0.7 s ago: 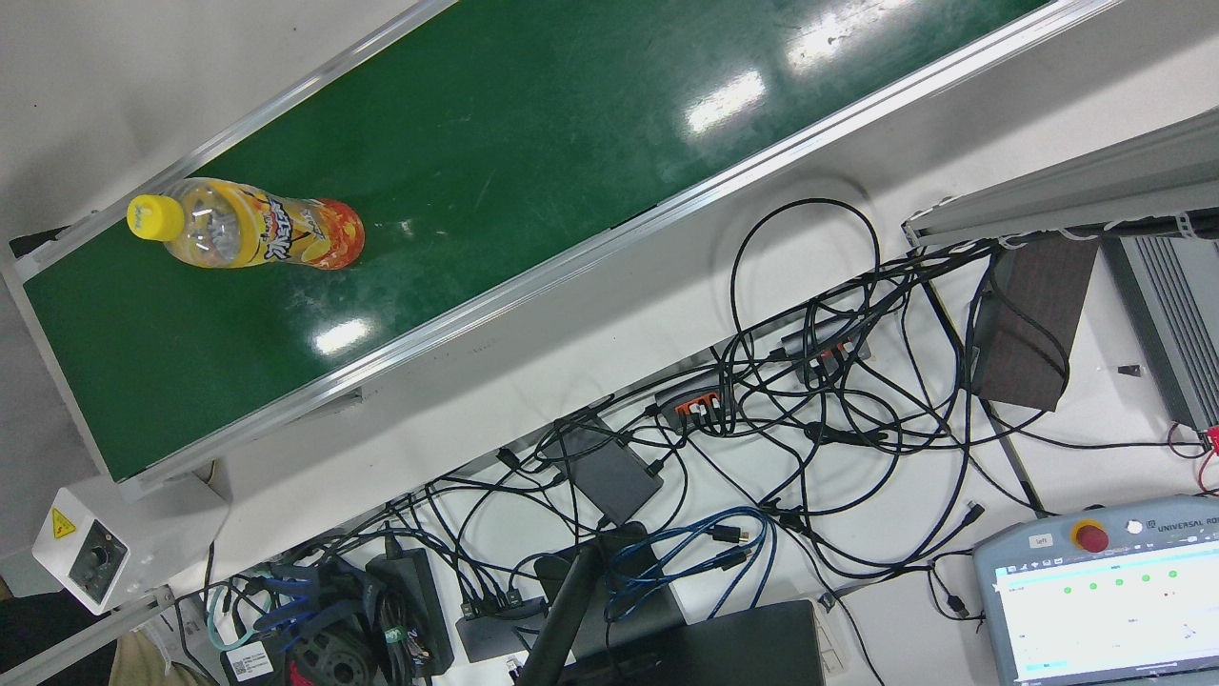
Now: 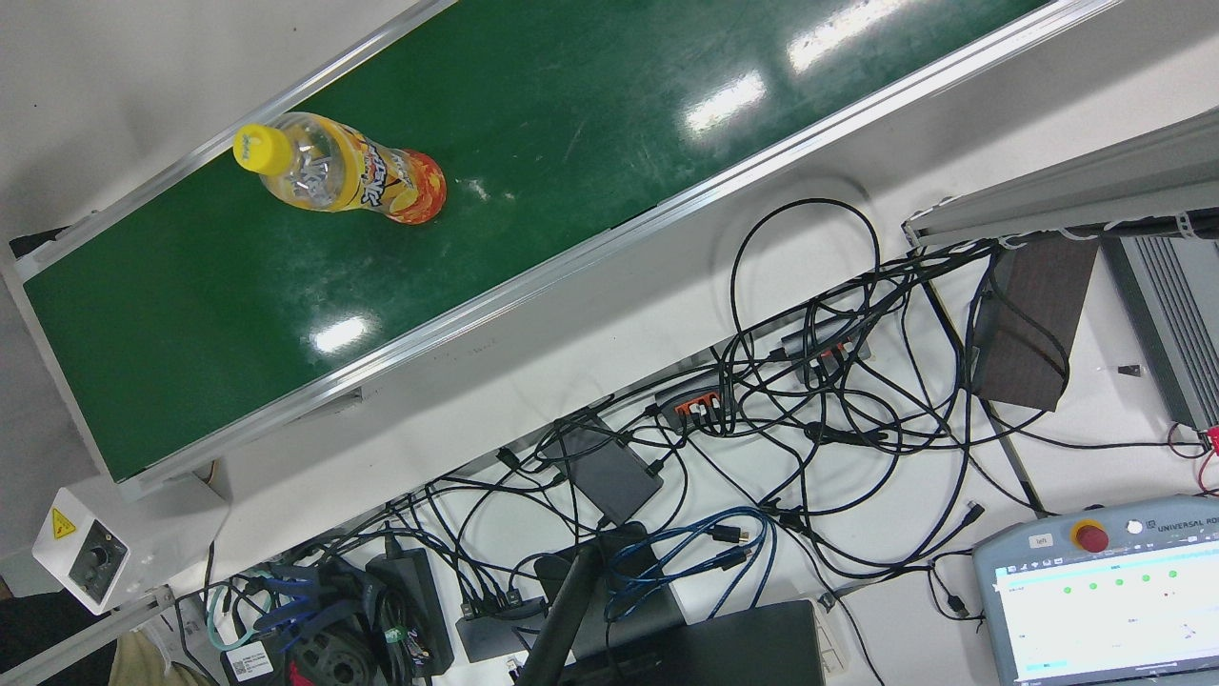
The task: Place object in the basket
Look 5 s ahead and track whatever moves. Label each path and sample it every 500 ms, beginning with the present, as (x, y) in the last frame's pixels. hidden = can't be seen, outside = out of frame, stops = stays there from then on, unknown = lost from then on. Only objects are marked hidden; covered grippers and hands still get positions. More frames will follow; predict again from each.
plastic bottle with yellow cap: (347, 170) (416, 129) (484, 89) (557, 54) (638, 34) (719, 13) hidden hidden hidden hidden hidden

